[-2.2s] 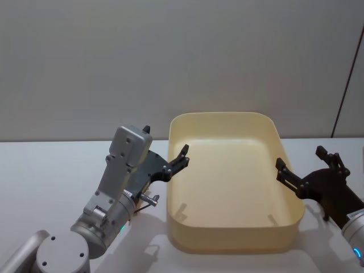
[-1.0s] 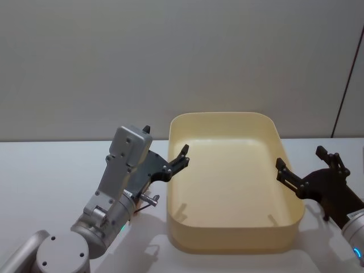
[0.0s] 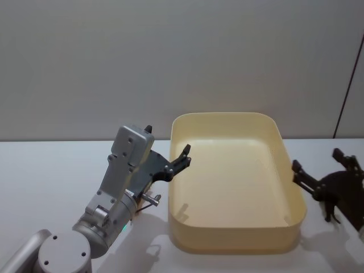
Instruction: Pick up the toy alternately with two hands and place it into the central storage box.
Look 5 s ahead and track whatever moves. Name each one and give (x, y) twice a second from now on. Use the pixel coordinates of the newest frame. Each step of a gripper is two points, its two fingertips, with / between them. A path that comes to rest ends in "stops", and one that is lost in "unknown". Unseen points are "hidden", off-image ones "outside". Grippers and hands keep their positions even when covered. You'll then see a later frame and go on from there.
tan toy animal: hidden hidden hidden hidden hidden hidden (362, 176) (360, 154) (322, 151) (263, 165) (219, 175)
robot's right gripper: (297, 161)/(335, 150) (348, 166)/outside outside outside (362, 206)/outside (362, 205)/outside outside (362, 165)/outside (323, 141)/(335, 136) (258, 137)/(272, 130) (239, 138)/(266, 124)

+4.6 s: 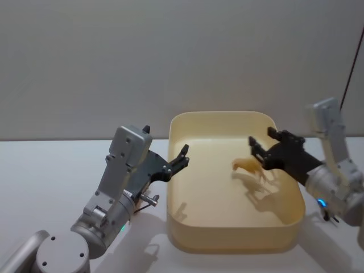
tan toy animal: (251, 168) (211, 177) (195, 181) stops
black toy panther: (326, 198) (326, 198) (326, 198) (326, 198) (326, 198) (326, 198) (326, 198) (321, 196) (327, 191) (328, 175) (316, 160)
robot's right gripper: (247, 137)/(263, 129) (245, 137)/(275, 122) (297, 137)/(332, 124) (327, 166)/(363, 154) (334, 188)/outside (323, 195)/(358, 184) (307, 197)/(340, 185) (304, 196)/(324, 188) (318, 191)/(328, 187) (330, 176)/(341, 172) (298, 151)/(308, 146)

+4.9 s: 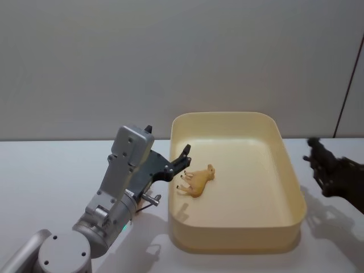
black toy panther: (322, 158) (294, 166) (266, 173) (243, 179) stops
robot's left gripper: (146, 129)/(183, 147) (146, 129)/(183, 147) (146, 129)/(183, 147) (146, 129)/(183, 147) (146, 130)/(183, 148) (126, 147)/(165, 161) (118, 167)/(154, 179) (120, 179)/(154, 190) (119, 186)/(152, 195) (123, 187)/(151, 193) (130, 188)/(144, 191)
robot's right gripper: (308, 158)/(319, 153) (263, 136)/(273, 132) (237, 136)/(256, 127) (237, 138)/(267, 124) (269, 133)/(300, 121) (281, 132)/(313, 119) (284, 131)/(317, 119) stops

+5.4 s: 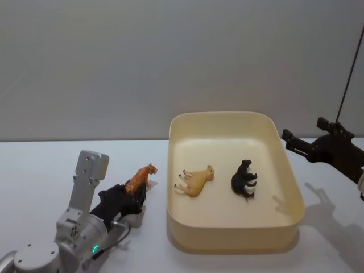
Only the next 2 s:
orange toy tiger: (139, 182) (140, 157) (160, 135) (188, 166) (216, 197)
robot's left gripper: (130, 184)/(140, 186) (131, 158)/(141, 160) (153, 135)/(162, 139) (184, 117)/(194, 122) (192, 105)/(215, 119)

